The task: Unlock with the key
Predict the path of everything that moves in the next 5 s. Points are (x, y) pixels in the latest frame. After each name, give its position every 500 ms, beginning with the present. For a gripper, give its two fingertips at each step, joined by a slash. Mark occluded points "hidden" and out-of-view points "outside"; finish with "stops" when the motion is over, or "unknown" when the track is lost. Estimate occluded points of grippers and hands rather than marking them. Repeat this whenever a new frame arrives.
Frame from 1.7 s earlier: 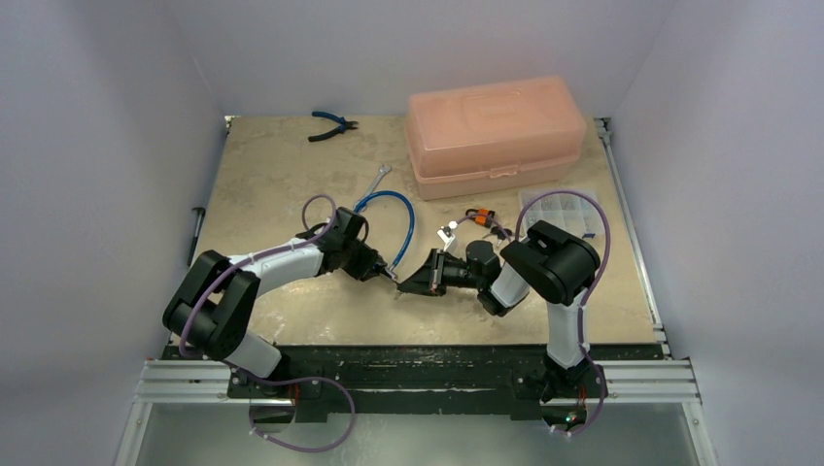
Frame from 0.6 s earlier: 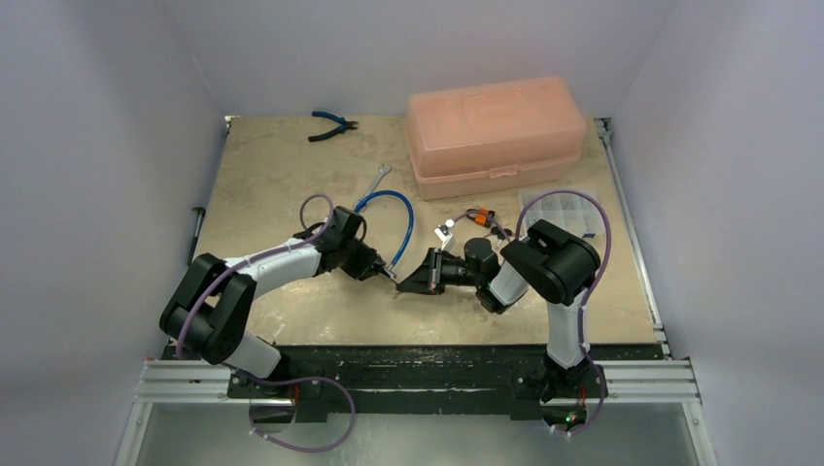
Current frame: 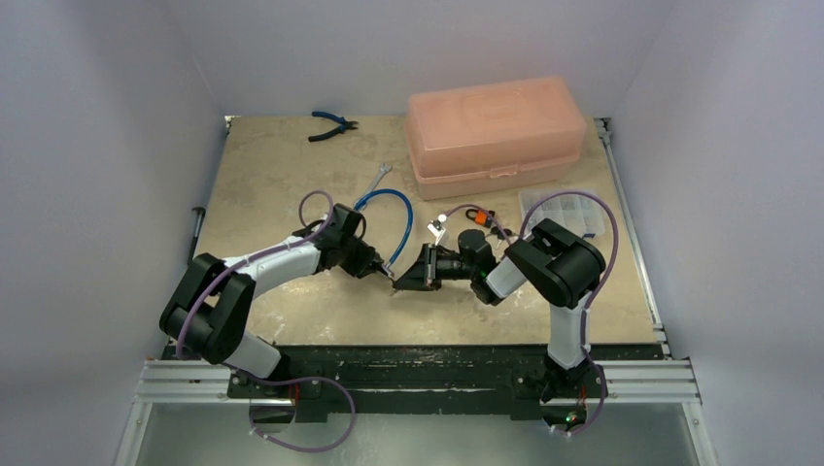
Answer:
robot's right gripper: (394, 284)/(394, 284) (395, 283)/(396, 283) (395, 283)/(395, 283) (396, 279)/(396, 279) (397, 276)/(397, 276) (396, 275)/(396, 275) (395, 274)/(396, 275) (395, 270)/(396, 270) (400, 264)/(411, 262) (409, 264)/(423, 261) (401, 278)/(412, 275)

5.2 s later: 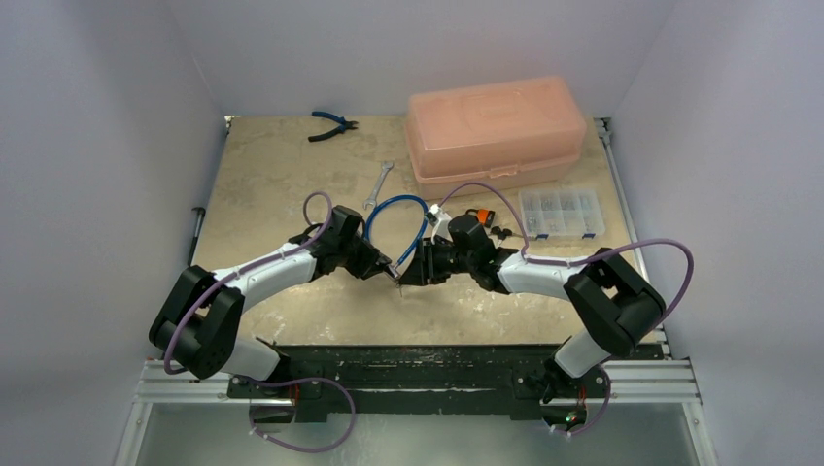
blue cable lock: (397, 236) (396, 235) (394, 233) (393, 231) (391, 228) (381, 216) (370, 189) (361, 169) (357, 161) (354, 154) (368, 164)
small silver keys: (400, 284) (400, 283) (399, 282) (397, 279) (395, 279) (390, 273) (381, 257) (374, 246) (373, 242) (371, 238) (374, 248)
robot's left gripper: (383, 267)/(388, 260) (383, 266)/(388, 260) (382, 265)/(387, 259) (380, 264)/(385, 258) (379, 263)/(384, 256) (376, 254)/(379, 248) (367, 235)/(369, 228) (357, 211)/(358, 205) (354, 197)/(354, 193) (352, 197)/(352, 193) (359, 211)/(361, 207)
robot's right gripper: (400, 281)/(407, 279) (398, 280)/(400, 279) (398, 277)/(399, 277) (397, 275)/(397, 275) (395, 275)/(395, 275) (392, 266)/(392, 266) (381, 251)/(381, 251) (371, 233)/(371, 233) (372, 221)/(372, 221) (370, 221)/(370, 221) (386, 230)/(380, 251)

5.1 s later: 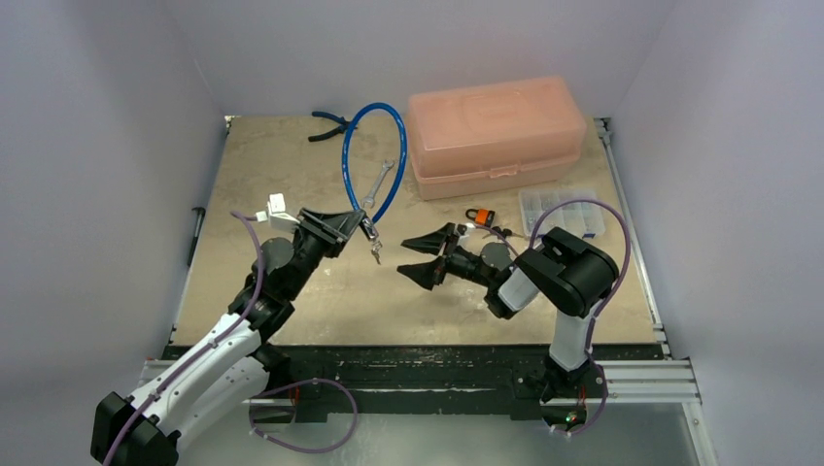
blue cable lock: (375, 169) (380, 189) (386, 206) (393, 224) (396, 241) (398, 253) (396, 252) (392, 249) (389, 250) (382, 256) (378, 254)
small silver keys: (376, 252) (373, 264) (370, 273) (365, 282) (365, 288) (366, 292) (369, 293) (372, 296) (369, 298) (365, 305) (362, 303)
robot's left gripper: (359, 214)/(361, 210) (358, 226)/(361, 222) (357, 238)/(361, 233) (357, 250)/(361, 245) (358, 267)/(363, 262) (360, 266)/(364, 262) (360, 268)/(364, 264) (362, 275)/(370, 268) (365, 278)/(382, 263) (363, 292)/(376, 271) (359, 288)/(363, 282)
robot's right gripper: (402, 242)/(397, 266) (420, 261)/(418, 280) (426, 239)/(441, 243) (429, 245)/(450, 251) (404, 260)/(424, 268) (392, 263)/(409, 278) (393, 266)/(398, 272) (393, 264)/(394, 265) (389, 262)/(389, 263) (385, 266)/(385, 267) (384, 270)/(384, 271)

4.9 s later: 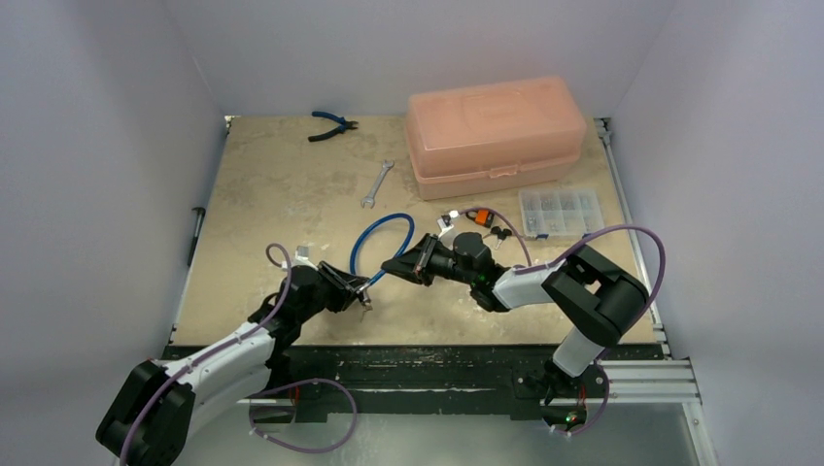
blue cable lock: (382, 256) (366, 248) (326, 239) (306, 241) (316, 247) (317, 243) (319, 249) stops
small silver keys: (367, 304) (348, 301) (308, 292) (295, 295) (291, 297) (286, 303) (264, 322) stops
robot's left gripper: (365, 285)/(368, 280) (334, 275)/(341, 269) (289, 277)/(297, 270) (268, 280)/(275, 272) (266, 283)/(272, 275) (260, 295)/(277, 273) (250, 286)/(272, 256) (271, 238)/(306, 220) (306, 234)/(341, 232) (309, 229)/(344, 231) (310, 229)/(344, 231)
robot's right gripper: (384, 267)/(384, 268) (382, 264)/(383, 264) (364, 250)/(365, 250) (346, 240)/(348, 240) (334, 235)/(352, 237) (339, 215)/(364, 215) (355, 202)/(384, 200) (375, 196)/(408, 191) (416, 207)/(452, 196) (452, 215)/(487, 210) (464, 206)/(495, 211)

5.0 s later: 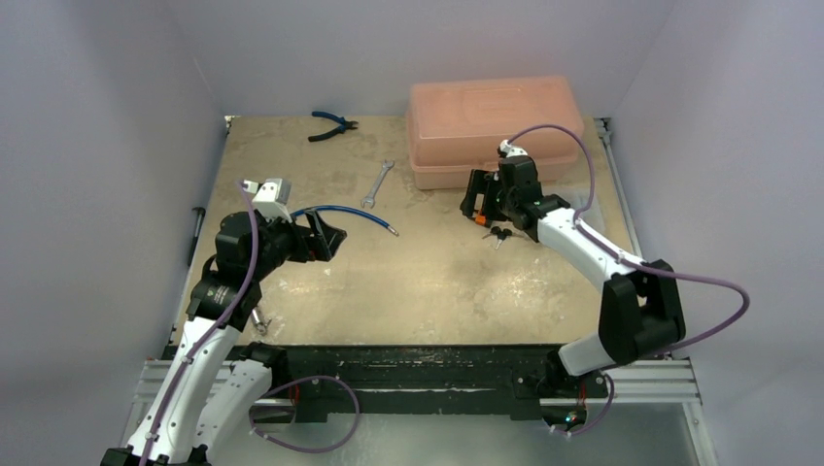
orange padlock: (480, 218) (480, 218) (480, 218) (479, 219) (483, 221) (461, 241) (431, 259) (421, 266) stops
robot's right gripper: (463, 206)/(494, 210) (471, 203)/(498, 211) (474, 209)/(496, 217) (478, 215)/(493, 220) (481, 216)/(496, 225) (458, 241)/(470, 253) (431, 258)/(442, 271) (412, 245)/(437, 269) (411, 250)/(439, 252) (403, 269)/(427, 266) (401, 277)/(428, 277)

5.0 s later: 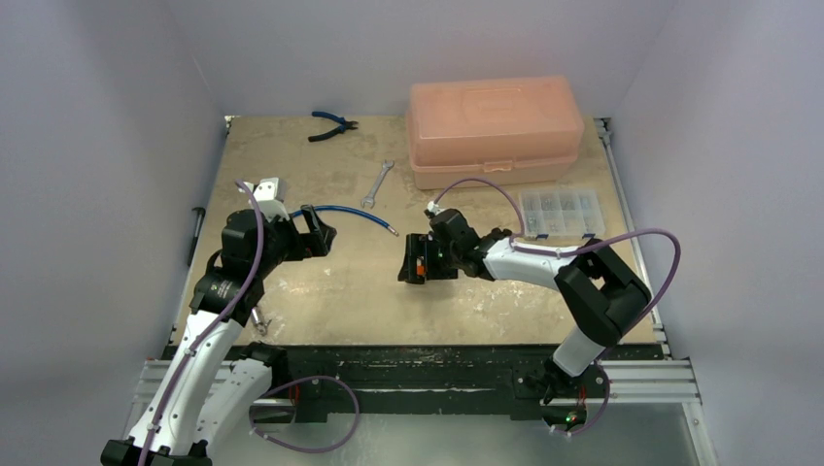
bunch of black-headed keys: (498, 236) (498, 236) hidden (498, 236) (498, 236) (499, 234) (500, 234) (499, 237) (497, 247) (486, 268) (480, 278)
robot's right gripper: (400, 277)/(427, 276) (403, 280)/(432, 279) (430, 239)/(463, 244) (475, 225)/(504, 234) (484, 225)/(510, 233) (494, 226)/(507, 230) (499, 227)/(502, 228) (498, 227)/(501, 228) (494, 239)/(497, 240) (449, 266)/(477, 272) (457, 257)/(487, 265)

